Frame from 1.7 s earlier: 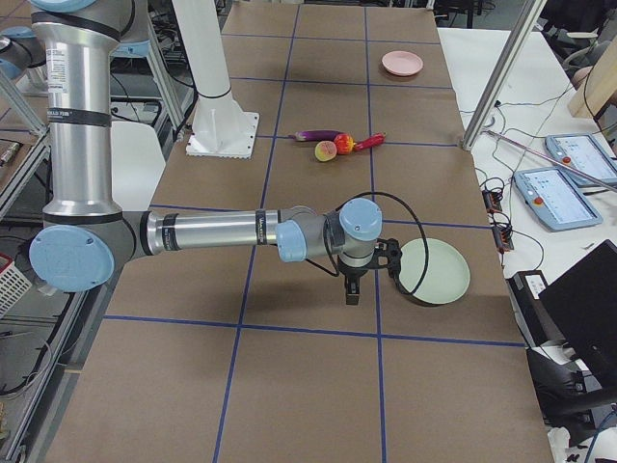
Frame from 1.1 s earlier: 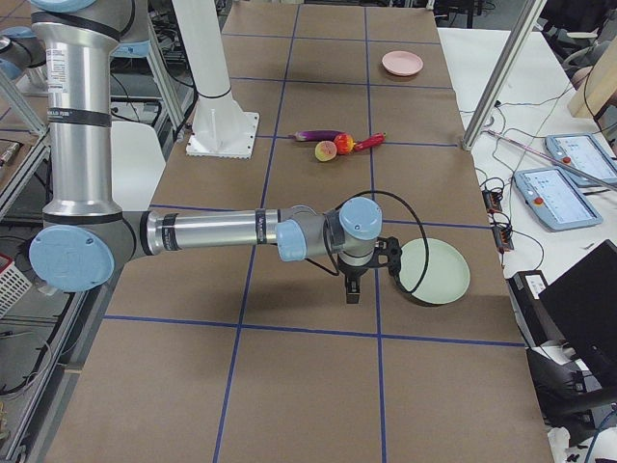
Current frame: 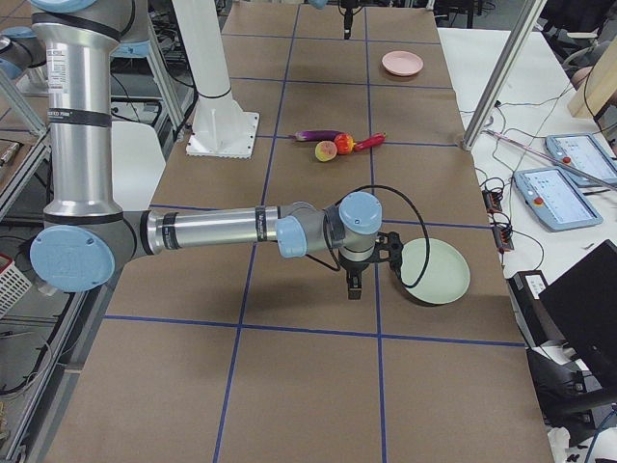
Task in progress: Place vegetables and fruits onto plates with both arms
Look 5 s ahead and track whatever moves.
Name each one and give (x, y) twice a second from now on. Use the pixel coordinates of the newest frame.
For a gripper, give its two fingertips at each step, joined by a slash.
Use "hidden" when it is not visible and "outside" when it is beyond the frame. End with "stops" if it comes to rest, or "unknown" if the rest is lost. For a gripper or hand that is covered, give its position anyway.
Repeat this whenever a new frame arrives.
purple eggplant: (318, 136) (318, 136) (318, 136) (321, 133) (326, 127) (337, 116) (365, 92) (393, 68) (403, 58) stops
robot's left gripper: (348, 38)/(346, 41) (339, 80)/(336, 85) (328, 111)/(323, 122) (324, 131)/(320, 144) (325, 137)/(323, 145) (334, 110)/(334, 115) (353, 72)/(355, 77) (394, 64)/(397, 68) (404, 51)/(407, 55) (405, 44)/(412, 51) (402, 48)/(414, 54)
robot's right gripper: (351, 262)/(353, 293) (351, 258)/(353, 289) (351, 255)/(352, 286) (350, 254)/(351, 285) (350, 255)/(351, 286) (352, 255)/(353, 286) (353, 251)/(356, 281) (351, 241)/(355, 272) (348, 235)/(353, 265) (348, 217)/(350, 245) (349, 178)/(348, 203)

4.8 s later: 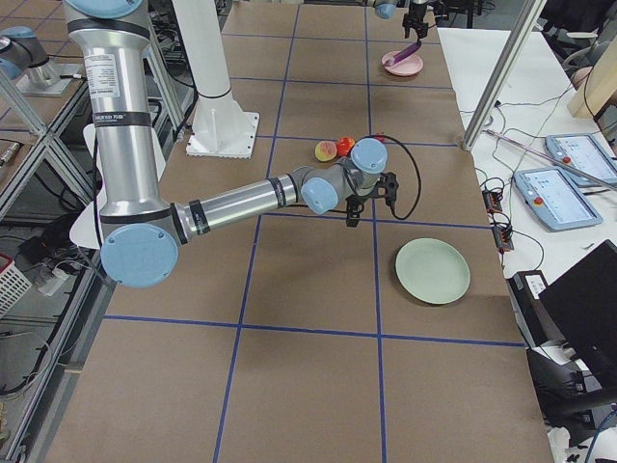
yellow-pink peach: (326, 150) (326, 150) (326, 150) (326, 150) (326, 150) (326, 150) (326, 150) (326, 150) (328, 147) (350, 152) (382, 173)
robot's left gripper: (406, 41)/(417, 48) (395, 63)/(409, 68) (382, 90)/(398, 95) (378, 97)/(394, 103) (377, 98)/(393, 104) (376, 98)/(393, 104) (376, 98)/(393, 104) (375, 99)/(392, 105) (371, 104)/(387, 111) (368, 116)/(385, 123) (368, 130)/(385, 137)
robot's right gripper: (349, 195)/(349, 222) (349, 157)/(346, 181) (342, 136)/(336, 157) (331, 131)/(326, 150) (328, 135)/(323, 153) (328, 138)/(323, 157) (329, 141)/(324, 159) (328, 142)/(324, 160) (328, 142)/(324, 157) (345, 133)/(341, 150) (398, 171)/(394, 190)

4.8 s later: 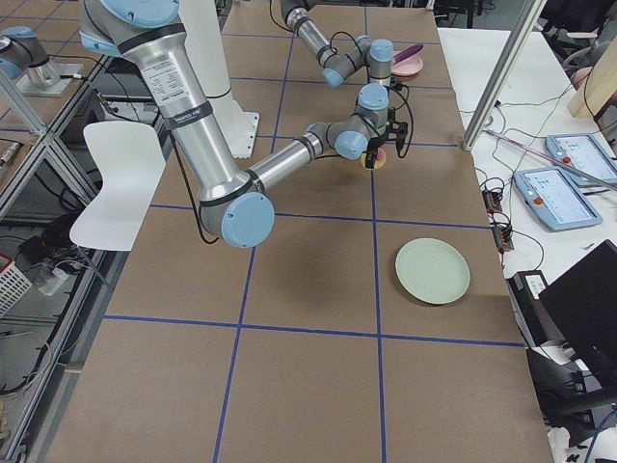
red chili pepper: hidden hidden hidden (393, 122) (406, 89) (415, 63) (411, 60) (409, 65) stops
yellow-pink peach: (374, 158) (393, 194) (411, 230) (430, 265) (441, 271) (448, 273) (440, 262) (422, 263) (420, 262) (427, 260) (429, 261)
robot's left gripper: (369, 125)/(385, 132) (366, 136)/(383, 143) (370, 143)/(379, 146) (394, 121)/(401, 122) (413, 83)/(421, 85) (416, 59)/(421, 62) (411, 51)/(418, 55) (409, 47)/(422, 54) (407, 47)/(422, 53) (405, 51)/(421, 57) (405, 52)/(420, 58)
robot's right gripper: (375, 149)/(371, 167) (421, 203)/(418, 222) (437, 245)/(433, 264) (434, 248)/(429, 269) (422, 214)/(419, 236) (393, 167)/(388, 187) (379, 147)/(373, 168) (363, 130)/(355, 150) (357, 125)/(349, 144) (358, 131)/(350, 149) (356, 134)/(348, 151)

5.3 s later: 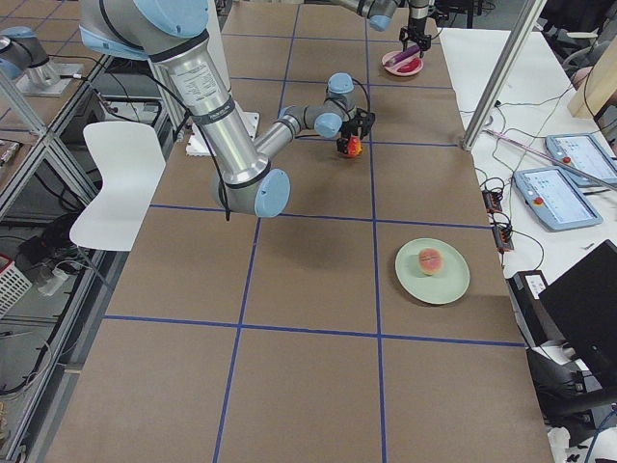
red pomegranate: (351, 148) (350, 148) (369, 159) (405, 181) (445, 219) (446, 243) (445, 266) (445, 275) (445, 280) (445, 285) (446, 285)
robot's left gripper: (405, 52)/(420, 58) (405, 53)/(420, 59) (405, 52)/(421, 58) (395, 49)/(409, 54) (389, 46)/(402, 51) (389, 46)/(402, 51) (387, 47)/(400, 53) (387, 47)/(400, 53) (387, 47)/(399, 52) (376, 35)/(381, 43) (370, 15)/(370, 23)
robot's right gripper: (355, 136)/(346, 153) (352, 139)/(344, 154) (362, 142)/(355, 156) (404, 169)/(399, 184) (445, 208)/(441, 225) (460, 244)/(456, 263) (447, 259)/(443, 277) (445, 266)/(440, 284) (446, 258)/(442, 281) (430, 248)/(427, 275) (394, 261)/(393, 292)

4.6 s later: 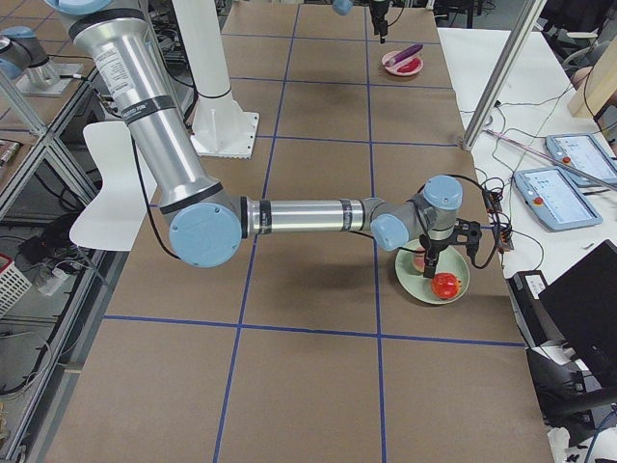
robot's left gripper: (375, 31)/(378, 40) (369, 10)/(368, 18) outside/(362, 1) outside outside outside outside stops
robot's right gripper: (424, 248)/(420, 276) (389, 266)/(388, 297) (378, 283)/(380, 316) (377, 269)/(379, 302) (378, 268)/(380, 300) (375, 270)/(378, 302) (371, 272)/(373, 304) (369, 273)/(370, 306) (366, 276)/(367, 309) (361, 280)/(361, 313) (360, 280)/(360, 313)

